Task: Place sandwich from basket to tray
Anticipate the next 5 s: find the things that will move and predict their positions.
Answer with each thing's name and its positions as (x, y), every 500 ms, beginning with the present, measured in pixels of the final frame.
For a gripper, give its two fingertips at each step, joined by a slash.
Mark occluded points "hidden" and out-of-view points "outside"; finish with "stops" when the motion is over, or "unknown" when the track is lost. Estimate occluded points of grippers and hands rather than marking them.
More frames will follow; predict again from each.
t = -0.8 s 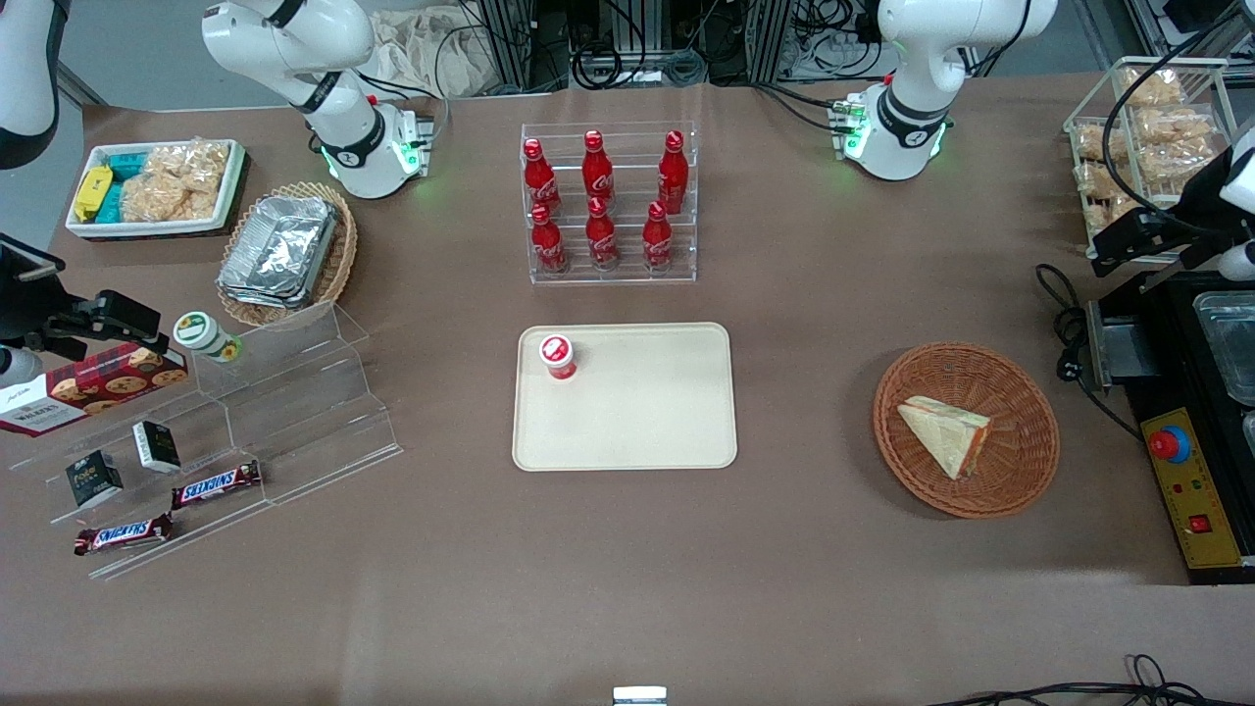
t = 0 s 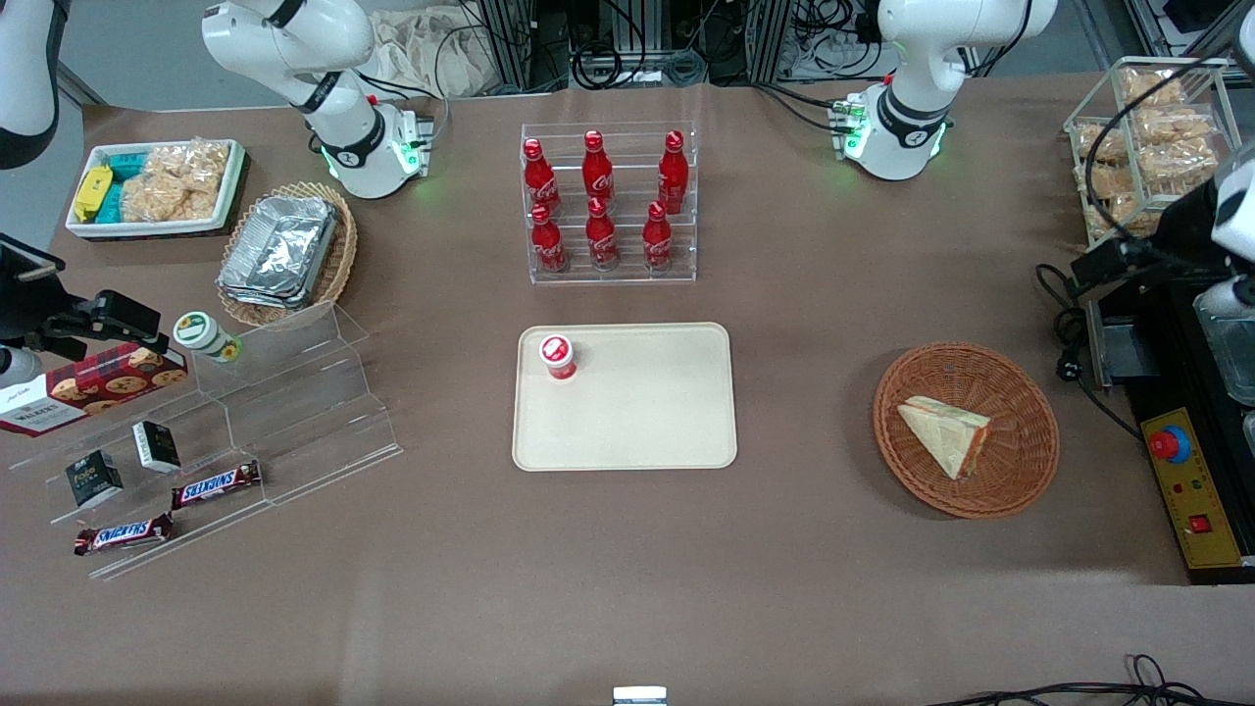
triangular sandwich: (945, 431) (945, 431) (945, 431) (945, 431) (945, 435) (998, 398) (961, 338) (844, 280) (750, 331) hidden hidden
gripper: (1075, 302)/(1142, 292) (1021, 393)/(1070, 377) (983, 445)/(1022, 423) (952, 462)/(989, 437) (952, 458)/(972, 445) (1010, 424)/(1019, 422) (1043, 320)/(1055, 318) (861, 237)/(873, 234) (737, 337)/(748, 334) (694, 400)/(702, 397) (690, 413)/(698, 411)

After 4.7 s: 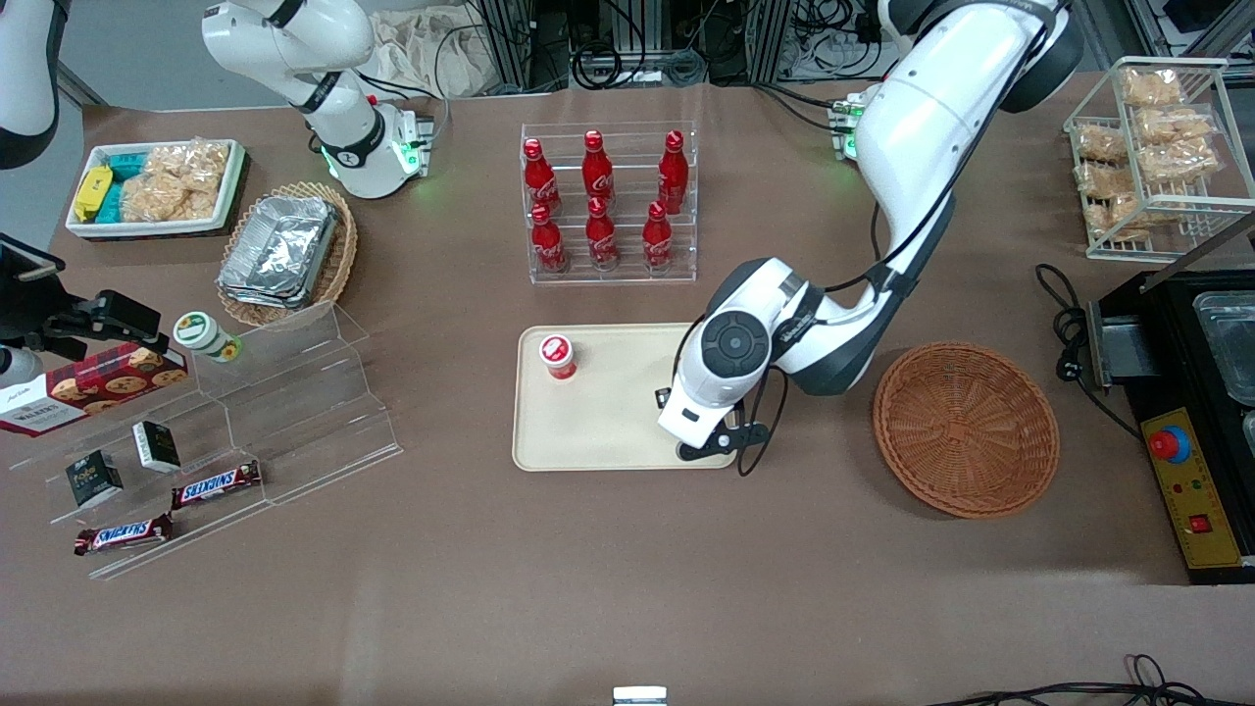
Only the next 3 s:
gripper: (690, 406)/(698, 404) (685, 417)/(704, 411) (717, 430)/(771, 398) (835, 409)/(889, 364) (979, 400)/(1041, 364) (1082, 360)/(1156, 342) (1086, 322)/(1162, 313)

